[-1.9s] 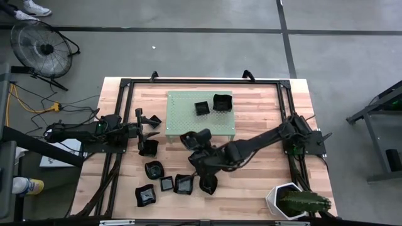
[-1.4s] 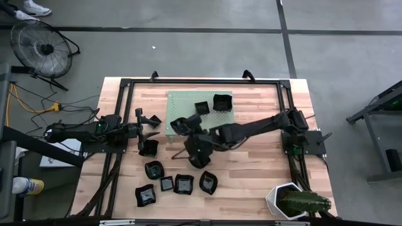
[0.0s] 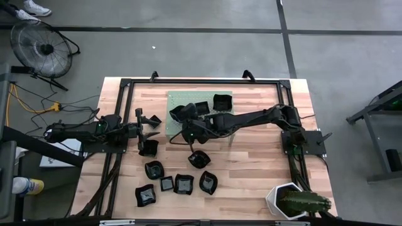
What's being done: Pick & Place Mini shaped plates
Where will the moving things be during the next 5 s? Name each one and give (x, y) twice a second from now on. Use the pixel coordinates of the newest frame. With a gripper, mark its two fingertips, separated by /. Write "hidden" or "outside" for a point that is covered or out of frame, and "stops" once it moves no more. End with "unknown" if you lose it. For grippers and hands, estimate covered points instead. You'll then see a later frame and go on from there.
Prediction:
robot's right gripper: (188, 119)/(187, 119) (187, 121)/(187, 120) (187, 123)/(187, 122) (188, 123)/(187, 122) (189, 119)/(186, 115) (193, 128)/(191, 124) (199, 150)/(198, 145) (214, 167)/(212, 162) (215, 167)/(212, 163) (213, 161)/(210, 158) (210, 163)/(207, 160)

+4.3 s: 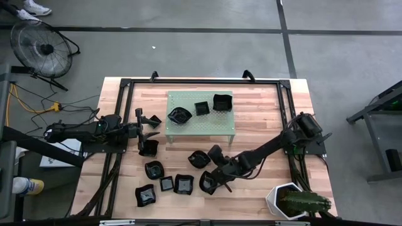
black wavy mini plate: (199, 159) (199, 159) (199, 159) (199, 159) (199, 159) (199, 160) (199, 158) (194, 153) (185, 156) (178, 138) (175, 121)
robot's right gripper: (214, 162)/(211, 159) (211, 162)/(208, 159) (209, 164)/(206, 161) (208, 164)/(205, 161) (208, 163)/(206, 162) (207, 162)/(207, 162) (207, 159)/(207, 159) (203, 154)/(203, 154) (195, 156)/(195, 156) (188, 141)/(188, 141) (185, 122)/(185, 122)

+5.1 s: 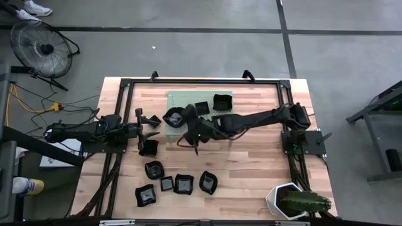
robot's right gripper: (186, 119)/(186, 119) (188, 115)/(188, 115) (189, 115)/(189, 115) (189, 117)/(189, 116) (191, 116)/(189, 114) (191, 117)/(188, 112) (192, 120)/(189, 115) (198, 139)/(196, 134) (210, 162)/(208, 156) (216, 170)/(216, 164) (217, 176)/(217, 170)

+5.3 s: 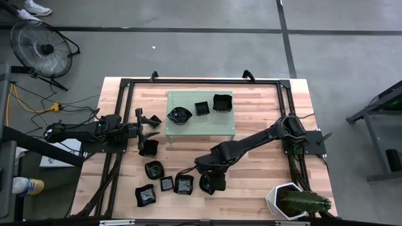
robot's right gripper: (216, 178)/(217, 172) (215, 184)/(216, 177) (212, 175)/(215, 169) (210, 176)/(212, 170) (210, 175)/(212, 170) (209, 175)/(211, 170) (208, 178)/(210, 173) (209, 177)/(210, 174) (210, 176)/(210, 176) stops

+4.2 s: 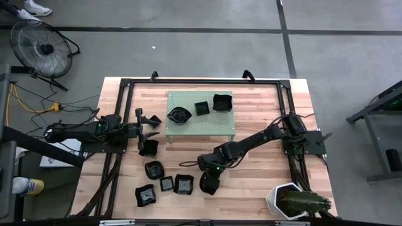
black wavy mini plate: (209, 183) (208, 184) (207, 184) (205, 184) (202, 179) (196, 160) (190, 143) (185, 128) (179, 113) stops
robot's right gripper: (210, 176)/(210, 175) (211, 175)/(211, 175) (209, 173)/(209, 173) (204, 177)/(204, 177) (200, 172)/(200, 172) (198, 152)/(198, 152) (195, 120)/(195, 119) (188, 110)/(188, 110) (186, 109)/(186, 109) (185, 108)/(185, 108) (185, 118)/(185, 118)

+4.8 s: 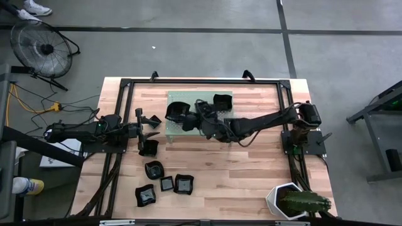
robot's right gripper: (186, 112)/(186, 112) (185, 116)/(185, 116) (184, 115)/(184, 115) (185, 114)/(186, 114) (184, 113)/(187, 113) (183, 113)/(187, 112) (184, 117)/(188, 115) (183, 136)/(186, 131) (191, 159)/(191, 153) (189, 177)/(189, 171) (189, 181)/(188, 176)

